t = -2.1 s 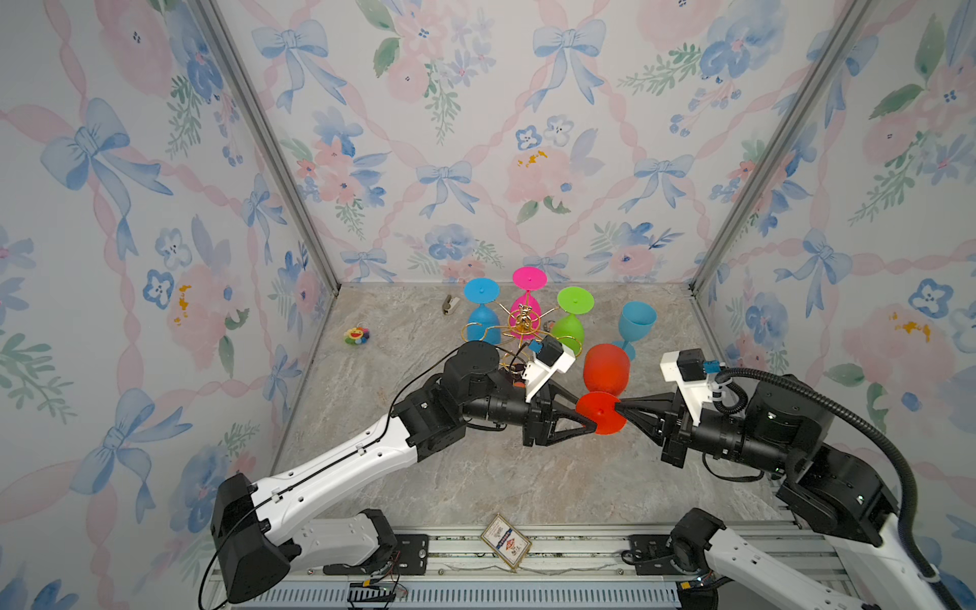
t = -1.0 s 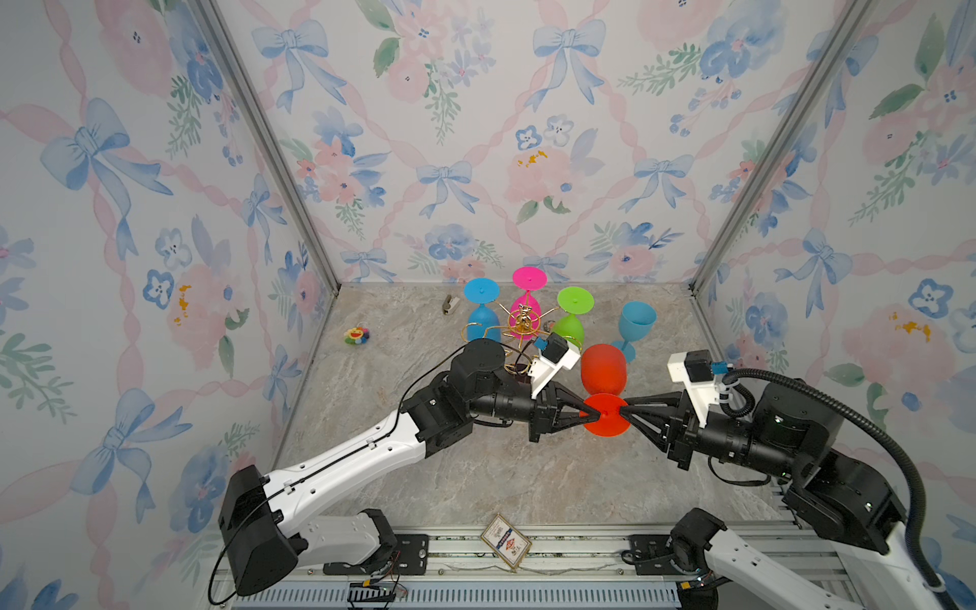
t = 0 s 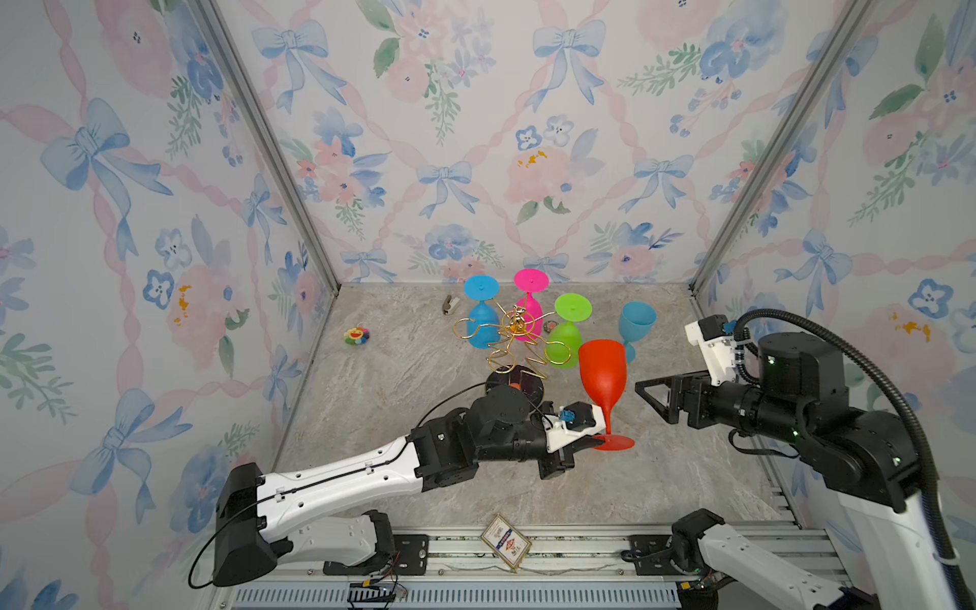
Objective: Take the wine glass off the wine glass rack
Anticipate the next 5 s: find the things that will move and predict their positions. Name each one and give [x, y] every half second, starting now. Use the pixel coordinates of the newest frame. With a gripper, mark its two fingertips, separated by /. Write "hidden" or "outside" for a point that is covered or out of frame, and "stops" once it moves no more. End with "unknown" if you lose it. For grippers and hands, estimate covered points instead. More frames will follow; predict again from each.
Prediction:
red wine glass: [605, 386] [602, 399] [597, 400] [593, 394] [592, 395] [591, 395] [589, 396] [591, 396] [595, 394] [610, 393] [638, 387]
robot's left gripper: [601, 437]/[601, 440] [603, 472]/[603, 474] [590, 441]/[590, 443] [575, 436]/[574, 438] [571, 433]/[570, 435] [571, 433]/[570, 434] [569, 432]/[569, 434] [563, 431]/[562, 433] [568, 423]/[561, 434] [570, 416]/[564, 438] [568, 398]/[588, 438]
robot's right gripper: [637, 384]/[666, 379] [640, 375]/[667, 381] [640, 383]/[664, 396] [636, 364]/[656, 380] [621, 357]/[631, 365] [616, 371]/[624, 376] [616, 379]/[620, 382] [621, 389]/[622, 389] [622, 392]/[622, 392] [642, 401]/[642, 401] [677, 380]/[677, 380]

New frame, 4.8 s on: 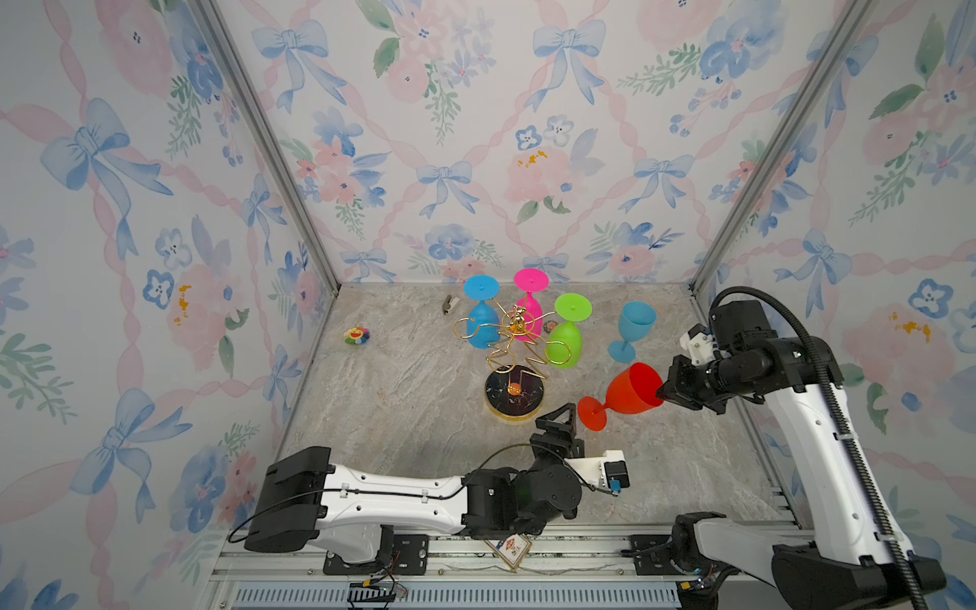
red wine glass: [627, 393] [654, 376] [679, 359] [689, 345] [676, 323] [677, 326] [674, 330] stops
robot's left gripper: [573, 405]/[580, 439] [561, 395]/[591, 443] [521, 363]/[565, 410] [513, 359]/[555, 390] [498, 346]/[542, 368] [494, 344]/[539, 366] [495, 344]/[539, 366] [498, 344]/[542, 366] [499, 344]/[543, 366] [500, 345]/[544, 368] [487, 339]/[531, 358]
robot's right gripper: [659, 391]/[659, 391] [695, 363]/[695, 363] [710, 350]/[710, 350] [718, 337]/[718, 337] [704, 316]/[704, 316] [703, 316]/[703, 316] [700, 319]/[700, 319] [697, 322]/[697, 322] [691, 322]/[703, 324] [691, 315]/[716, 320] [668, 307]/[695, 312]

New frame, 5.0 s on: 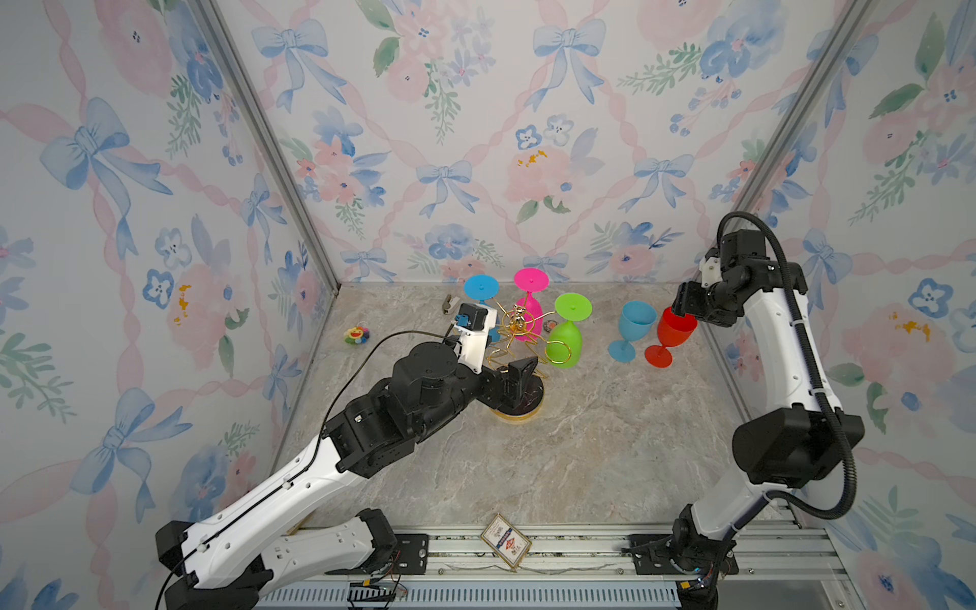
green wine glass: [567, 331] [567, 331] [567, 331] [568, 330] [568, 325] [562, 327] [559, 332] [564, 338] [585, 350] [613, 357] [621, 350]
robot's left gripper: [491, 340]/[535, 360] [455, 335]/[498, 345] [435, 334]/[477, 339] [427, 337]/[469, 341] [427, 339]/[468, 343] [430, 338]/[470, 342] [430, 338]/[471, 342] [440, 339]/[479, 345] [457, 340]/[491, 350] [463, 336]/[496, 346] [497, 338]/[525, 356]
robot's right gripper: [674, 307]/[701, 312] [602, 298]/[613, 305] [584, 299]/[589, 305] [581, 303]/[583, 306] [581, 303]/[581, 304] [575, 307]/[575, 307] [571, 310]/[571, 310] [576, 319]/[576, 319] [595, 336]/[595, 336] [623, 351]/[623, 351] [622, 353]/[622, 353]

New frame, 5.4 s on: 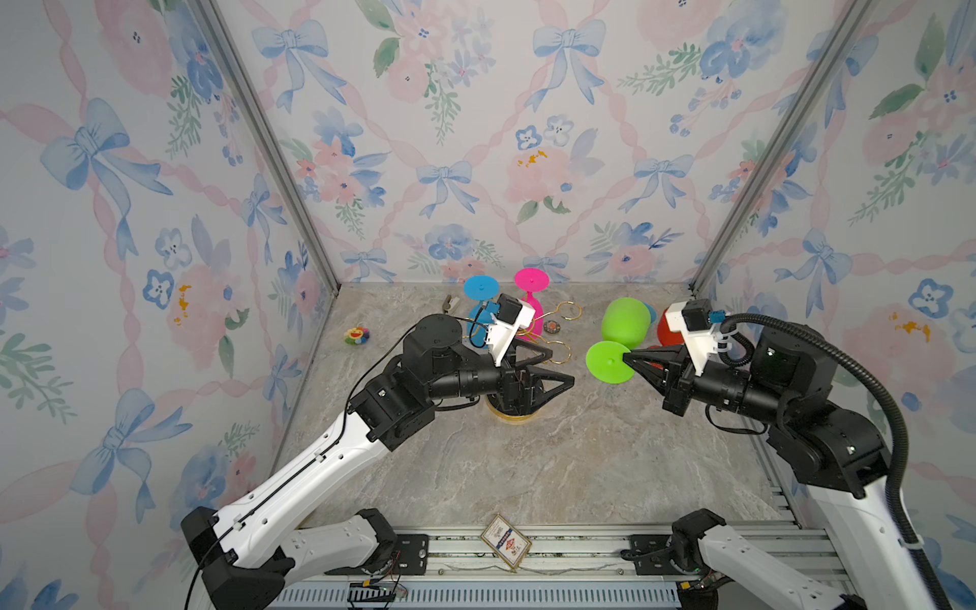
green wine glass: [621, 339] [615, 339] [612, 340] [612, 345] [613, 357] [613, 357] [610, 352] [607, 347] [603, 352] [598, 372] [592, 390]
robot's left gripper: [551, 354]/[572, 381] [582, 363]/[593, 388] [595, 370]/[600, 385] [599, 374]/[600, 377] [600, 375]/[600, 377] [597, 375]/[598, 376] [582, 368]/[583, 370] [608, 399]/[609, 402] [609, 412]/[610, 415] [592, 425]/[592, 427] [579, 442]/[579, 444]
robot's right gripper: [626, 357]/[626, 357] [628, 362]/[628, 362] [625, 365]/[625, 365] [627, 370]/[628, 369] [628, 374]/[630, 367] [630, 391]/[641, 366] [644, 370]/[667, 354] [662, 344]/[688, 346] [661, 344]/[684, 350] [654, 351]/[674, 360] [642, 368]/[661, 379]

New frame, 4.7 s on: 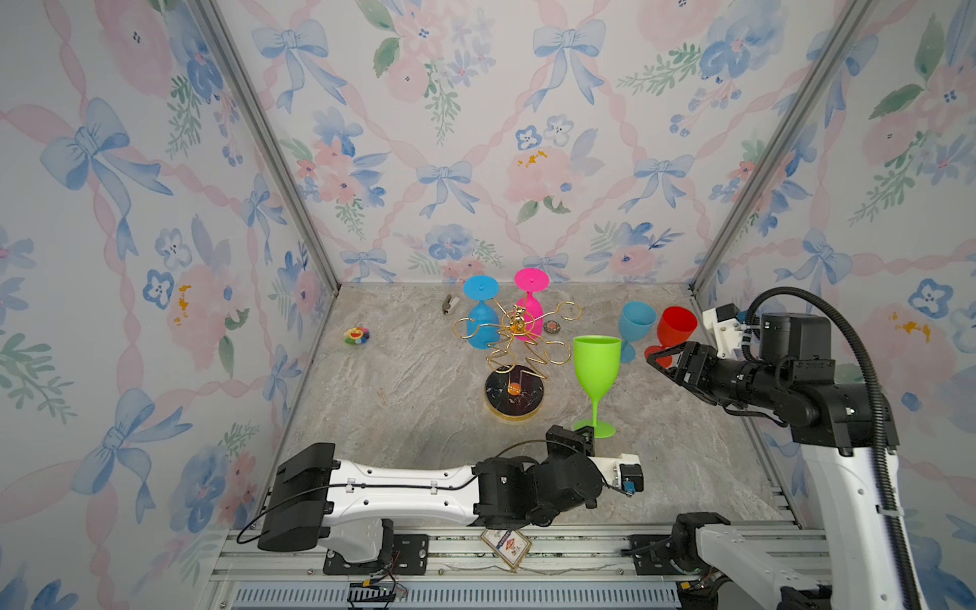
green wine glass: [596, 380] [590, 393] [586, 395] [584, 395] [582, 396] [581, 398] [579, 398] [573, 398] [607, 387] [631, 359] [624, 330]
robot's left gripper: [591, 429]/[591, 431] [577, 439]/[577, 441] [572, 440]/[571, 441] [571, 438]/[570, 440] [568, 436]/[567, 438] [566, 438]/[565, 439] [559, 437]/[558, 438] [552, 431]/[545, 441] [557, 414]/[553, 441] [553, 392]/[581, 439] [550, 367]/[597, 414]
robot's right gripper: [650, 358]/[669, 369] [635, 365]/[651, 376] [621, 365]/[631, 376] [607, 357]/[617, 367] [602, 365]/[612, 374] [603, 379]/[610, 385] [608, 388]/[609, 389] [606, 395]/[606, 395] [637, 384]/[637, 384] [672, 347]/[672, 347] [647, 317]/[647, 317]

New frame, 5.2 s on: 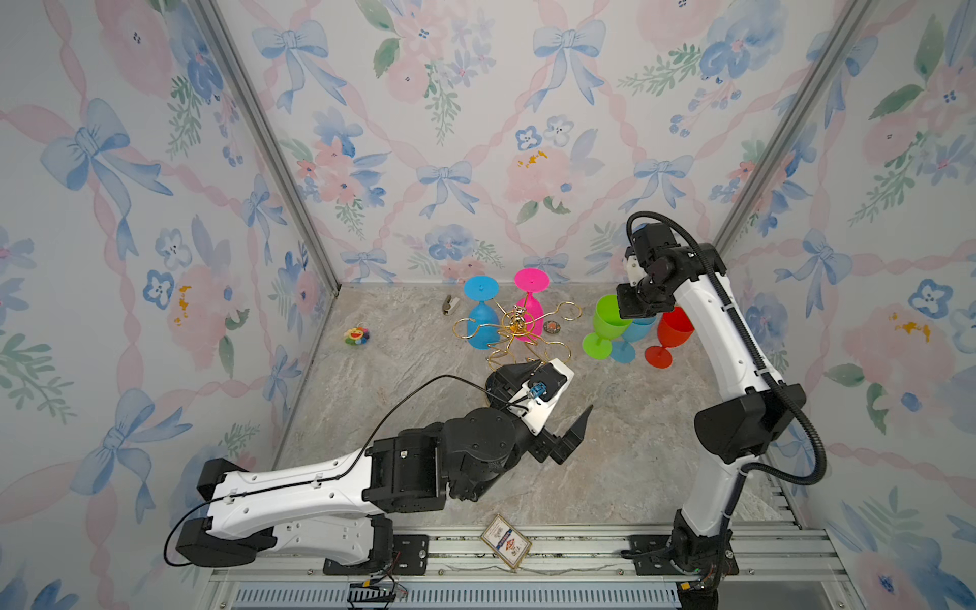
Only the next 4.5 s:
green wine glass: [610, 323] [597, 330] stops
robot's left gripper: [540, 363]/[589, 407] [519, 361]/[568, 401] [526, 363]/[574, 404] [526, 364]/[573, 406] [525, 366]/[571, 406] [525, 365]/[571, 405] [517, 354]/[564, 388] [509, 329]/[554, 354] [490, 284]/[525, 293] [449, 277]/[473, 273]
robot's right gripper: [631, 309]/[631, 309] [615, 315]/[615, 315] [610, 315]/[610, 315] [610, 313]/[610, 313] [610, 316]/[610, 316] [607, 321]/[615, 319] [609, 309]/[628, 307] [613, 308]/[645, 304] [614, 315]/[647, 311] [610, 327]/[641, 322]

